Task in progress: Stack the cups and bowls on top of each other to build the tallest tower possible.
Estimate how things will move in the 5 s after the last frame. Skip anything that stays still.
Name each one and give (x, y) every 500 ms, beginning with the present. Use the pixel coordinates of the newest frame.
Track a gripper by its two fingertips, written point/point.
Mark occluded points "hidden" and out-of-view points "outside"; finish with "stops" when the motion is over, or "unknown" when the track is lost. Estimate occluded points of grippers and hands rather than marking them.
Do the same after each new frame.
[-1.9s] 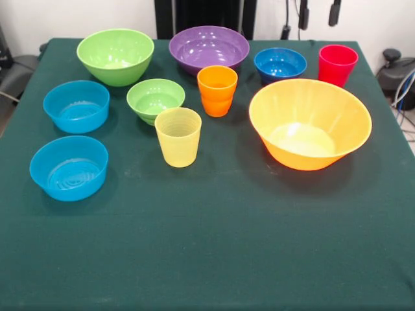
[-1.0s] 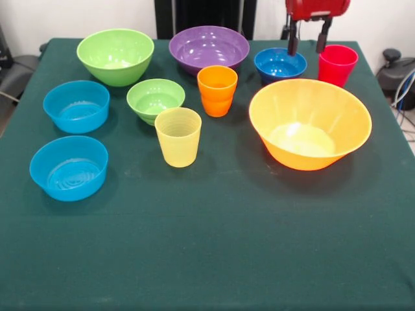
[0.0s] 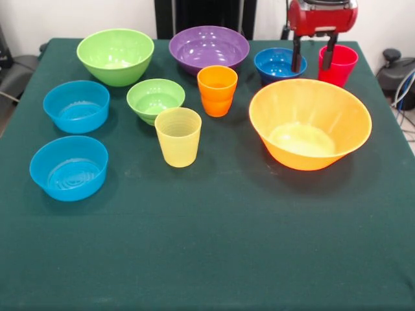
gripper: (325, 69)/(303, 71) (356, 78)/(334, 80) (376, 97)/(355, 97) (371, 116)/(350, 116) (373, 127)/(351, 126) (372, 129)/(350, 128) (375, 133)/(353, 132) (373, 134)/(352, 132) (382, 131)/(360, 129) (383, 128)/(361, 125) (372, 130)/(351, 125)

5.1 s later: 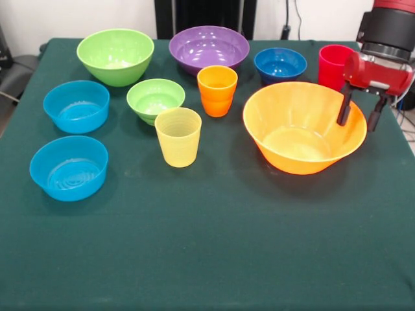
large orange bowl: (305, 128) (300, 128) (297, 128) (297, 128) (306, 124) (334, 122) (372, 122) (403, 117) hidden (414, 81) (411, 90)
gripper: (369, 130)/(348, 125) (356, 127)/(356, 127) (354, 127)/(354, 127) (358, 130)/(358, 130) (366, 114)/(366, 114) (404, 112)/(404, 112) outside outside outside outside outside

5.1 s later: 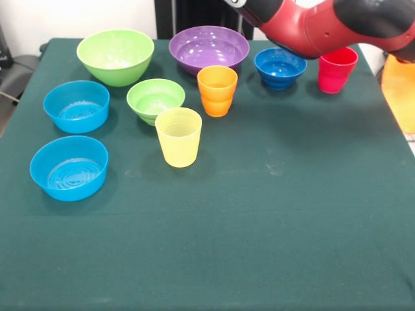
large orange bowl: (410, 93) (406, 96) (406, 103) (408, 109) (410, 113) (412, 109) (412, 108) (412, 101) (407, 97) (403, 102) (398, 105)

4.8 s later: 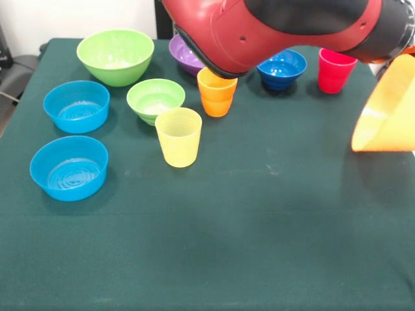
large orange bowl: (399, 105) (398, 101) (401, 81) (400, 52) (403, 51) (403, 48) (401, 46) (408, 54) (412, 78) (413, 109) (413, 128)

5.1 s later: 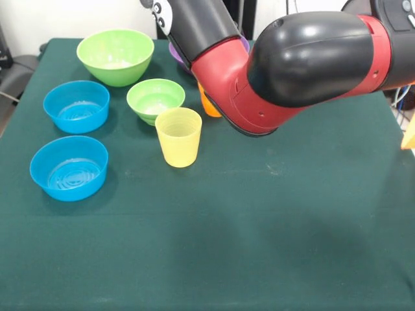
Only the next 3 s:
large orange bowl: (413, 131) (414, 134) (412, 110) (411, 91) (409, 35) (405, 9) (409, 8)

